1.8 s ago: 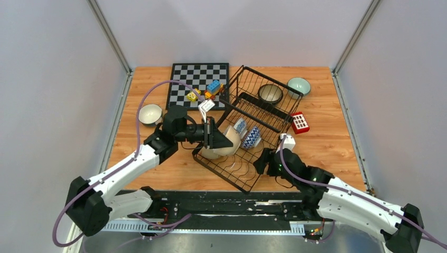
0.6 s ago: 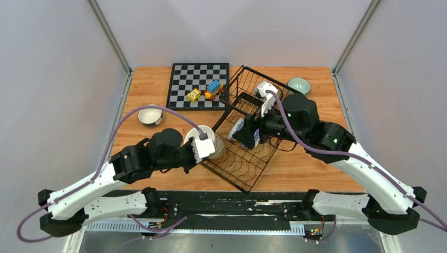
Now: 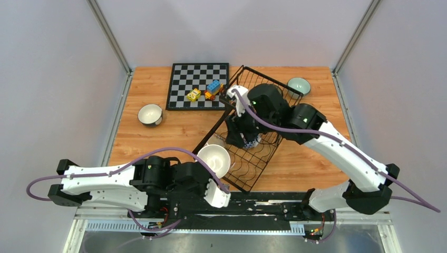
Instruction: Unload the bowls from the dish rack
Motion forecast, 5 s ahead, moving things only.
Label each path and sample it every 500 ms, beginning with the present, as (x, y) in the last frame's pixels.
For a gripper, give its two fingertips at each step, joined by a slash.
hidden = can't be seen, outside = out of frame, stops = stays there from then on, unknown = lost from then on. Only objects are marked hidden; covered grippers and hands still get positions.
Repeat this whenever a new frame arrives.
cream bowl: (213, 161) (214, 165) (214, 166) (215, 166) (219, 163) (227, 159) (235, 153) (230, 150) (224, 149) stops
robot's left gripper: (212, 177)/(212, 178) (212, 181)/(212, 183) (212, 182)/(212, 184) (213, 183)/(212, 185) (215, 178)/(213, 185) (202, 145)/(209, 172) (205, 142)/(226, 151) (198, 148)/(218, 143) (203, 146)/(210, 144) (206, 147)/(209, 146) (207, 150)/(208, 149)
robot's right gripper: (226, 142)/(235, 132) (221, 158)/(228, 148) (223, 160)/(228, 152) (224, 159)/(225, 157) (224, 156)/(224, 156) (240, 144)/(240, 144) (249, 144)/(249, 144) (243, 141)/(243, 141) (238, 142)/(238, 142) (235, 142)/(235, 142) (234, 142)/(234, 142)

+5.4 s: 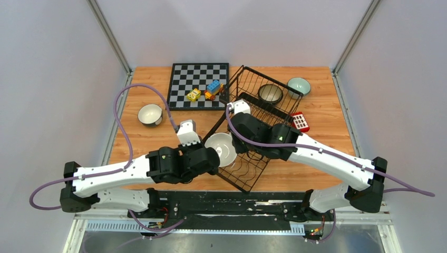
cream bowl: (221, 150) (192, 144) (163, 138) (151, 141) (146, 141) (145, 139) (145, 138) hidden hidden hidden (145, 138)
robot's left gripper: (207, 150)/(208, 150) (177, 133)/(177, 133) (150, 144)/(150, 144) (140, 151)/(140, 151) (137, 151)/(137, 151) (136, 149)/(138, 147) (129, 153)/(140, 136) (146, 121)/(164, 110) (189, 129)/(207, 135) (198, 137)/(213, 143) (204, 140)/(218, 144)
robot's right gripper: (233, 143)/(234, 142) (219, 146)/(238, 132) (236, 167)/(250, 152) (240, 175)/(253, 160) (248, 172)/(261, 157) (249, 170)/(263, 157) (249, 169)/(264, 156) (250, 164)/(267, 151) (247, 172)/(263, 162) (253, 167)/(268, 164) (254, 165)/(269, 164)

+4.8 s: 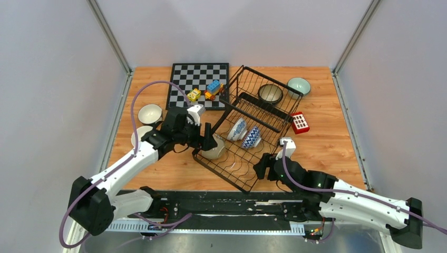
beige bowl with flower motif: (213, 147) (213, 147) (214, 148) (215, 148) (217, 149) (219, 150) (221, 149) (224, 148) (224, 143) (208, 136) (200, 141)
robot's left gripper: (204, 140)/(217, 145) (205, 142)/(218, 146) (213, 145)/(221, 147) (217, 144)/(221, 145) (222, 145)/(224, 145) (224, 147)/(225, 147) (227, 145)/(227, 145) (228, 145)/(228, 145) (226, 142)/(226, 142) (211, 144)/(211, 145) (205, 154)/(205, 154)
robot's right gripper: (254, 165)/(269, 164) (254, 164)/(268, 163) (253, 164)/(267, 163) (253, 164)/(267, 163) (253, 165)/(267, 164) (253, 165)/(267, 164) (253, 165)/(267, 164) (253, 165)/(267, 163) (247, 161)/(263, 156) (239, 142)/(255, 132) (236, 134)/(253, 122)

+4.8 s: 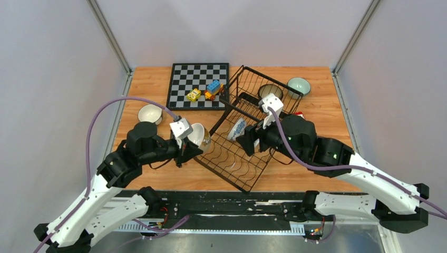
beige bowl with flower motif: (198, 138) (203, 145) (214, 160) (217, 168) (219, 170) (221, 171) (223, 172) (229, 164) (240, 155) (239, 151) (233, 148)
robot's left gripper: (203, 151)/(203, 151) (208, 162)/(208, 162) (213, 174)/(213, 175) (213, 183)/(213, 183) (215, 186)/(215, 187) (215, 187)/(215, 187) (218, 188)/(218, 188) (221, 164)/(221, 189) (208, 146)/(226, 162) (202, 155)/(219, 149) (202, 151)/(218, 145)
robot's right gripper: (237, 137)/(253, 125) (235, 139)/(250, 127) (227, 149)/(239, 136) (225, 158)/(235, 145) (224, 163)/(232, 152) (227, 165)/(232, 158) (229, 163)/(229, 163) (238, 153)/(238, 152) (251, 146)/(252, 146) (253, 144)/(254, 144) (246, 145)/(247, 145)

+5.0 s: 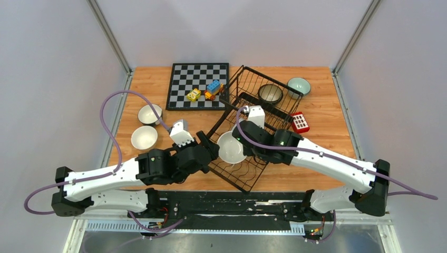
beige bowl with flower motif: (232, 147) (230, 150) (228, 152) (229, 153) (230, 154) (230, 155) (199, 136) (157, 131) (146, 133) (142, 134) (143, 134)
robot's left gripper: (203, 151)/(218, 145) (207, 153)/(219, 149) (211, 154)/(219, 151) (209, 153)/(217, 151) (215, 154)/(219, 153) (217, 155)/(217, 155) (188, 138)/(188, 138) (141, 136)/(141, 136) (130, 139)/(130, 138) (132, 144)/(132, 144) (133, 143)/(133, 143)
robot's right gripper: (246, 145)/(246, 145) (242, 149)/(242, 149) (241, 152)/(242, 152) (243, 153)/(244, 153) (244, 153)/(244, 153) (236, 154)/(246, 152) (237, 156)/(256, 143) (244, 171)/(258, 157) (245, 175)/(257, 160) stops

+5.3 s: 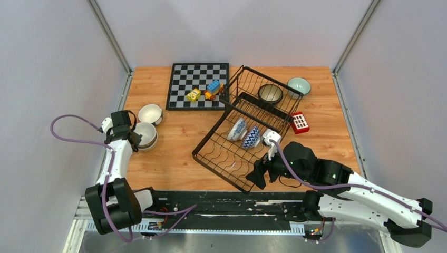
robot's left gripper: (135, 144)/(135, 144) (134, 145)/(136, 141) (127, 144)/(133, 136) (125, 145)/(131, 137) (129, 144)/(132, 140) (132, 142)/(133, 142) (133, 142)/(133, 142) (135, 142)/(135, 142) (135, 143)/(137, 139) (130, 136)/(142, 123) (172, 114)/(189, 111)
robot's right gripper: (246, 176)/(258, 161) (246, 176)/(258, 161) (247, 176)/(258, 161) (248, 175)/(260, 160) (249, 174)/(261, 160) (249, 175)/(261, 160) (248, 175)/(261, 161) (248, 175)/(260, 161) (248, 175)/(260, 161) (249, 174)/(262, 160) (256, 164)/(272, 153)

